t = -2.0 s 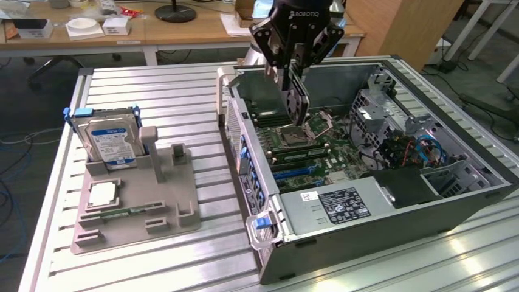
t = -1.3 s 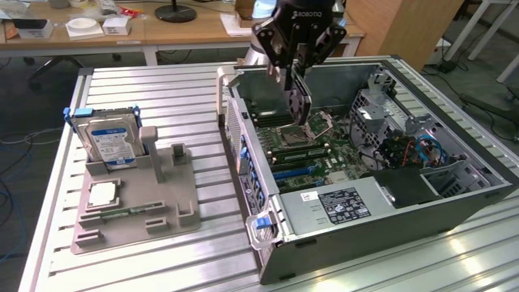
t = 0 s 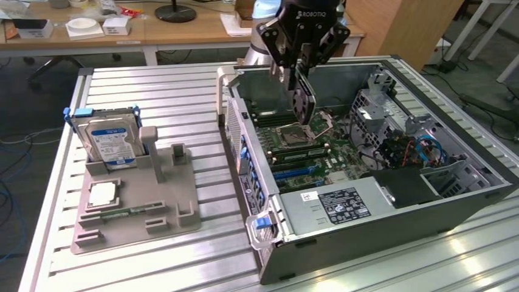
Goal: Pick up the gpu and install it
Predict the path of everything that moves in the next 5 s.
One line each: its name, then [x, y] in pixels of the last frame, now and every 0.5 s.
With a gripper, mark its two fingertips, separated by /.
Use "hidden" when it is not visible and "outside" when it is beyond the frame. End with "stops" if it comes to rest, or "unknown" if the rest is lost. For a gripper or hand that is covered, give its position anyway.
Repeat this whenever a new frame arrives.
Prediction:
graphics card: [298, 89] [299, 89] [300, 89] [301, 89] [302, 89] [304, 88] [305, 88] [307, 88] [309, 88] [311, 88] [314, 88]
gripper: [298, 89]/[289, 90] [299, 89]/[290, 90] [300, 89]/[291, 90] [302, 89]/[292, 90] [303, 89]/[294, 89] [304, 89]/[295, 89] [306, 88]/[296, 89] [308, 88]/[298, 89] [310, 88]/[300, 89] stops

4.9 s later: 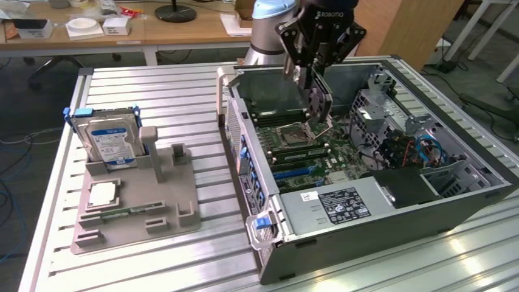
graphics card: [313, 88] [316, 87] [318, 87] [321, 87] [324, 87] [327, 86] [329, 86] [331, 85] [334, 85] [336, 85] [339, 84]
gripper: [313, 88]/[304, 89] [316, 88]/[307, 88] [318, 87]/[309, 88] [320, 87]/[311, 88] [324, 87]/[315, 88] [327, 86]/[318, 87] [329, 86]/[320, 87] [332, 86]/[323, 87] [334, 86]/[326, 86] [337, 85]/[328, 86] [339, 85]/[330, 86]

